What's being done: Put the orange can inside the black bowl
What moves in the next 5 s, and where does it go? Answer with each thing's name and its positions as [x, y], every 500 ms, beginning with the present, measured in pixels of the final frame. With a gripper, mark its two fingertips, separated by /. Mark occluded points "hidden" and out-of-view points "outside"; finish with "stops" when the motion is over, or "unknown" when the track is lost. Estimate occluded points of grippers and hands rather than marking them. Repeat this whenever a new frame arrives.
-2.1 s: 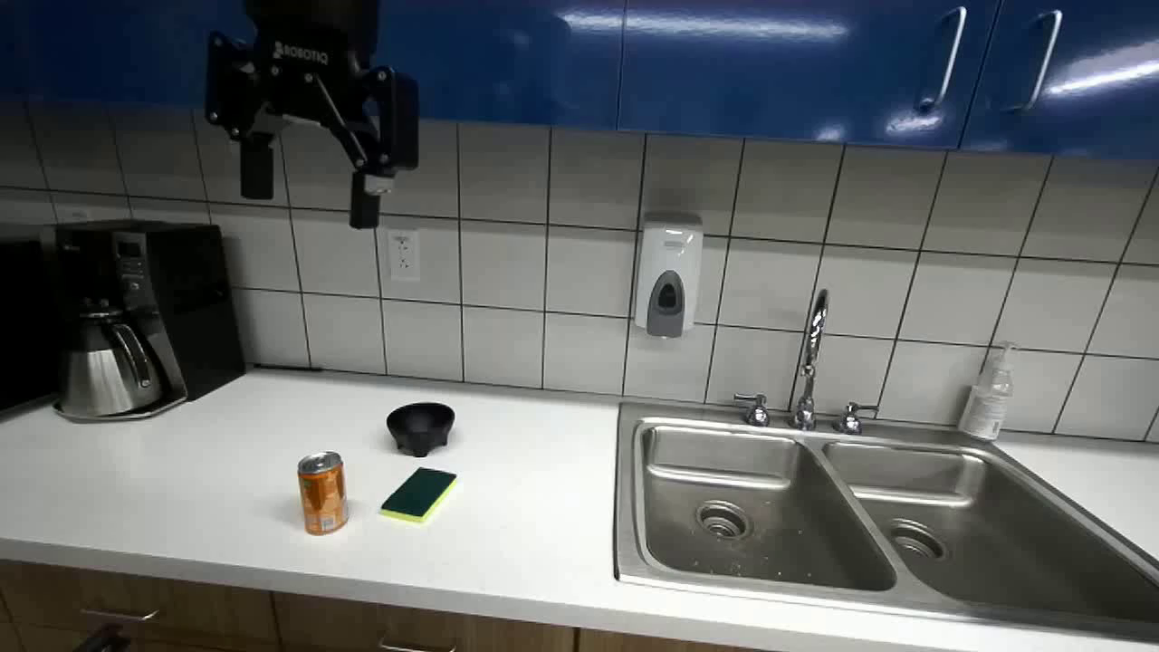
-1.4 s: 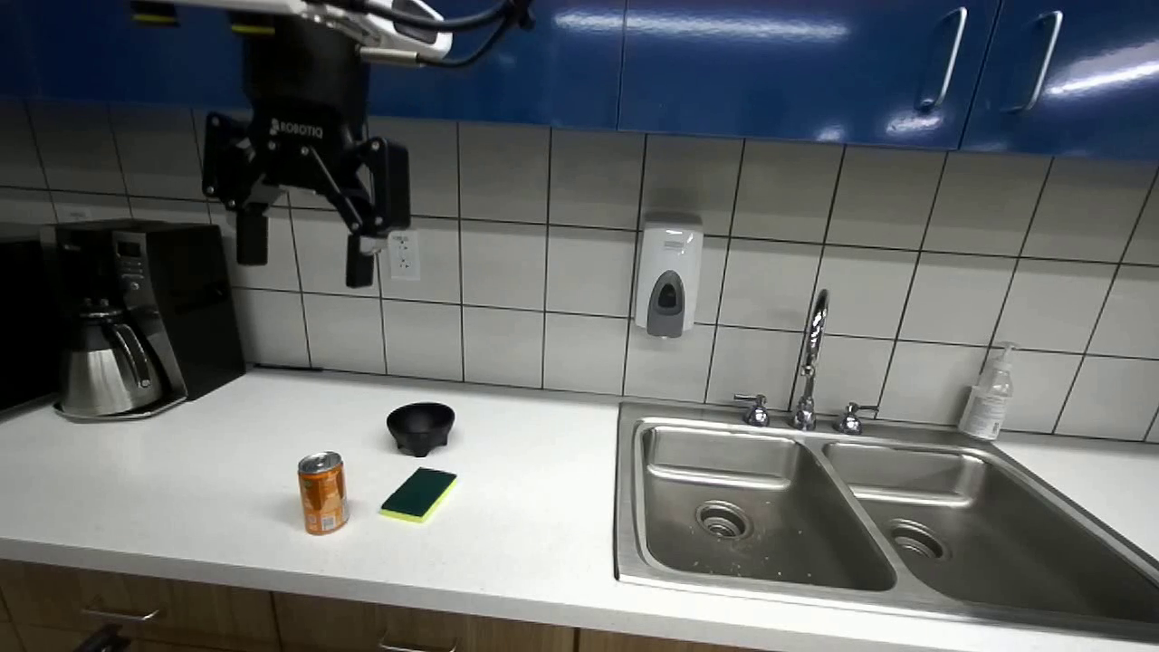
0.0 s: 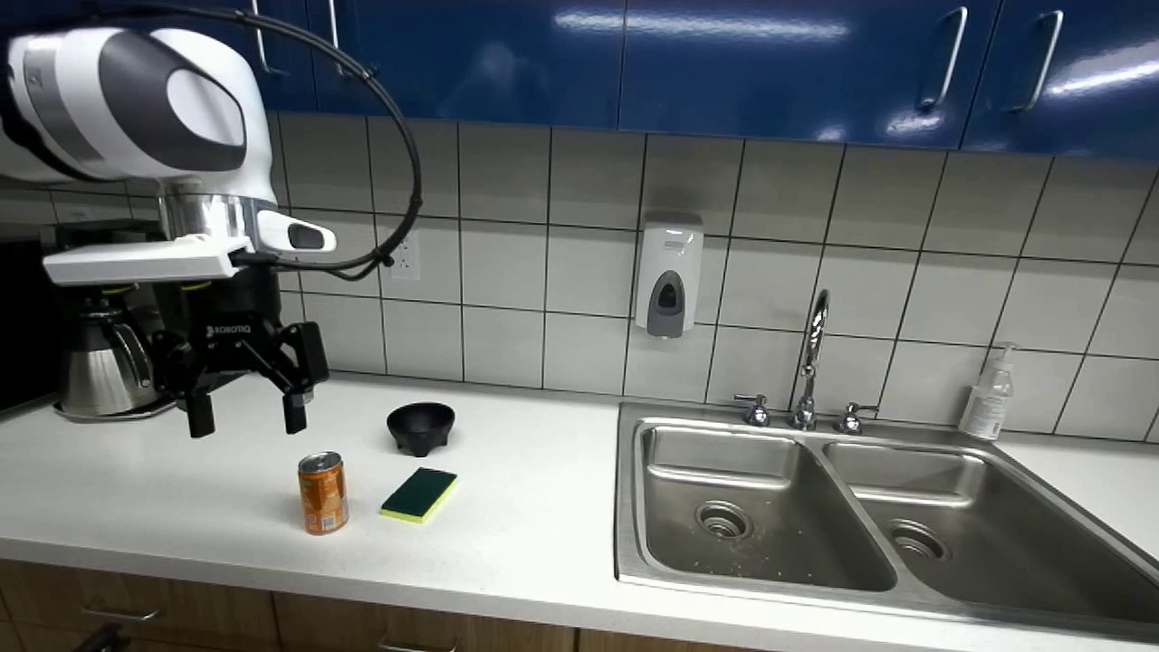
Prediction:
gripper: [298, 428]/[208, 434] [312, 457]/[233, 460] [337, 455]/[269, 456] [342, 449]/[278, 449] [337, 456]/[275, 455] [346, 466]/[284, 466] [353, 473]/[292, 474] [351, 471]/[291, 472] [346, 467]/[286, 468] [355, 476]/[294, 482] [354, 486]/[307, 492]

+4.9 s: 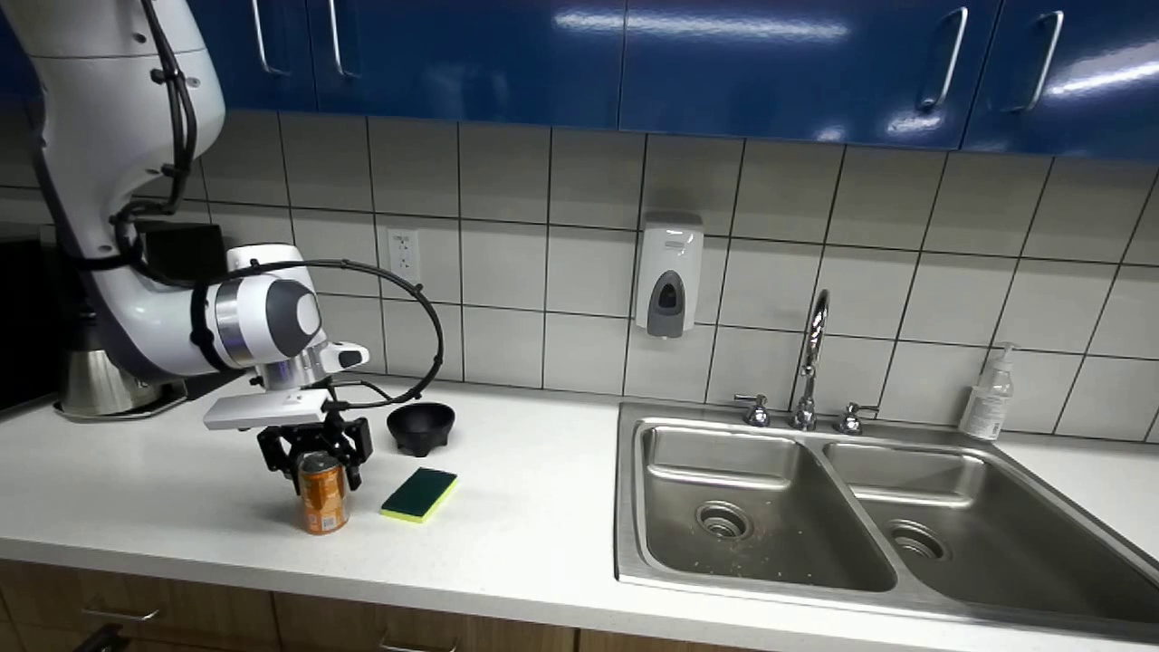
orange can: [322, 493] [331, 489] [368, 460] [383, 440] [394, 421] [405, 402] [415, 398] [423, 397] [418, 402] [415, 408] [418, 412]
gripper: [355, 485]/[304, 491] [355, 484]/[315, 489] [391, 455]/[356, 458] [413, 432]/[380, 434] [421, 411]/[390, 411] [424, 398]/[396, 396] [435, 401]/[408, 398] [442, 397]/[416, 394] [435, 399]/[410, 397] [431, 409]/[407, 407] [436, 406]/[404, 404]

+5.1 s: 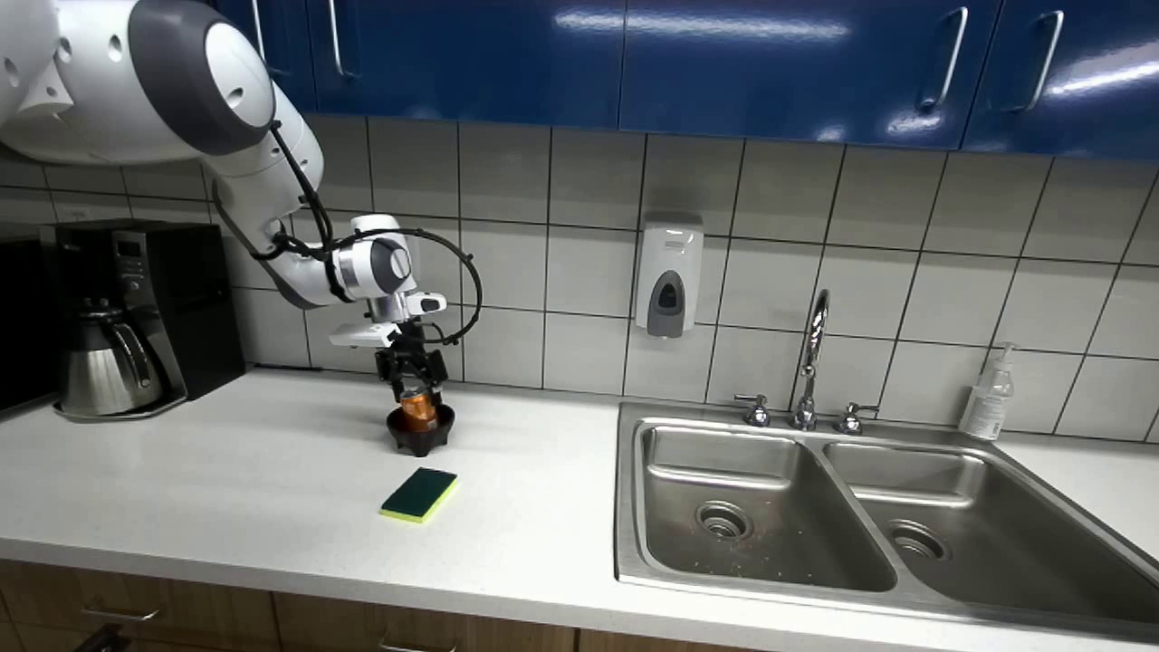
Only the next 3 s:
gripper: [437, 404]/[403, 402] [444, 404]/[409, 403] [445, 399]/[410, 397] [441, 383]/[405, 380] [424, 393]/[386, 389] [391, 428]/[347, 421] [362, 450]/[314, 442]

